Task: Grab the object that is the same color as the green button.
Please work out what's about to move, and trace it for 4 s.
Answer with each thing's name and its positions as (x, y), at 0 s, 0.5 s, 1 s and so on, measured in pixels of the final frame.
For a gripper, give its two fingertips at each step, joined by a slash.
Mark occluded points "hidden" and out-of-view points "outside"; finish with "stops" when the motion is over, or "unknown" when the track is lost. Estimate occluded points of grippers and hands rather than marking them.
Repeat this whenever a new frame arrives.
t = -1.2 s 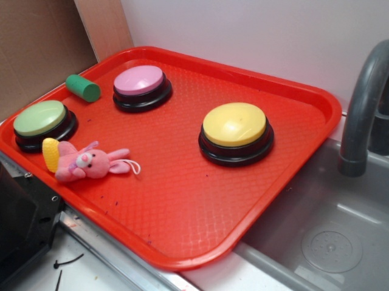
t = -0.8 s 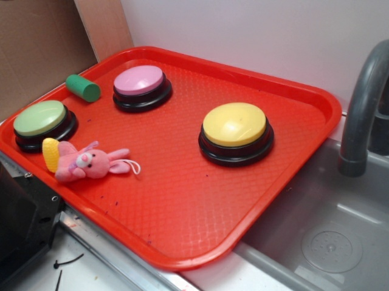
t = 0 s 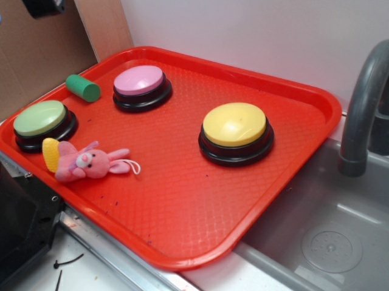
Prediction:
green cylinder block: (83, 88) (83, 88) (83, 88) (84, 88) (88, 86) (92, 85) hidden hidden hidden
robot's right gripper: outside/(49, 15) (21, 53)/(66, 33) (45, 74)/(82, 55) (64, 94)/(98, 78) (80, 93)/(109, 79) (82, 89)/(110, 82) (71, 58)/(102, 54) (74, 10)/(107, 7) outside

